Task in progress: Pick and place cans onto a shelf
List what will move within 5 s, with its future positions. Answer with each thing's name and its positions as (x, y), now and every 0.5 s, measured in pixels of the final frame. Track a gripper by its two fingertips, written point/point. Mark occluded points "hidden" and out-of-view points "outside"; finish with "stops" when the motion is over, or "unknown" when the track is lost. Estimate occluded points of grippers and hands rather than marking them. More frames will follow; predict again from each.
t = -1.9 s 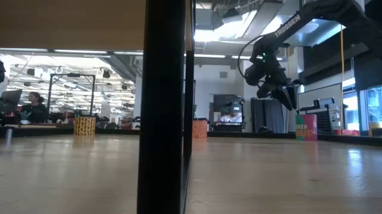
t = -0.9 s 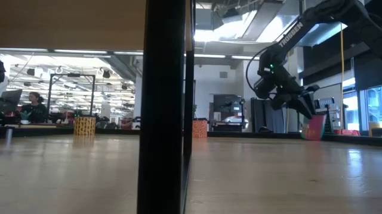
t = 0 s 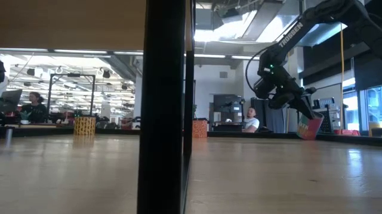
pink and green chicken soup can: (310, 125) (271, 109) (235, 85) (240, 87) (270, 108) (284, 119) (285, 124) stops
right gripper: (312, 119)/(315, 118) (277, 102)/(279, 101) (245, 78)/(248, 77) (251, 77)/(254, 76) (281, 94)/(284, 92) (296, 100)/(299, 98) (290, 85)/(287, 81) (277, 42)/(264, 39) outside outside outside

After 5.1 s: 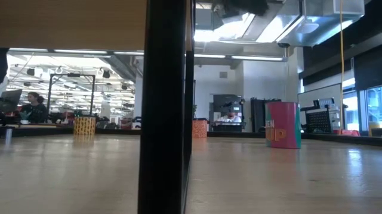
pink and green chicken soup can: (283, 125) (283, 125) (283, 125) (283, 125) (283, 125) (283, 125) (284, 125) (284, 121) (272, 83) (241, 18) (199, 7)
left gripper: (264, 13)/(258, 14) (292, 56)/(286, 56) (288, 82)/(285, 83) (282, 99)/(278, 100) (288, 96)/(284, 97) (289, 95)/(286, 96) (291, 99)/(287, 100) (291, 102)/(288, 103) (276, 63)/(273, 64) (251, 2)/(248, 3) outside

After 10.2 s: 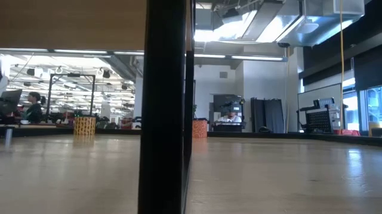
left gripper: outside outside (85, 76)/(83, 75) (85, 103)/(81, 102) (85, 107)/(81, 106) (89, 110)/(84, 109) (89, 116)/(84, 116) (90, 118)/(86, 117) stops

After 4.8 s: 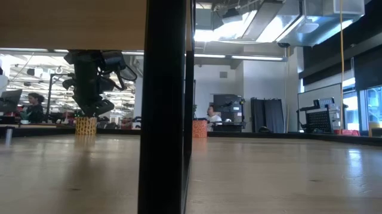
yellow patterned can: (86, 126) (86, 126) (87, 125) (87, 122) (88, 120) (88, 118) hidden hidden hidden hidden hidden

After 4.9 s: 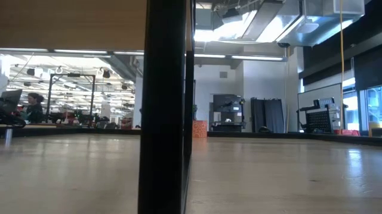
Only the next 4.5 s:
right gripper: outside outside outside outside (229, 36)/(231, 37) (217, 67)/(219, 68) (208, 95)/(210, 96) (206, 105)/(209, 106) (204, 114)/(207, 116) (203, 120)/(206, 122)

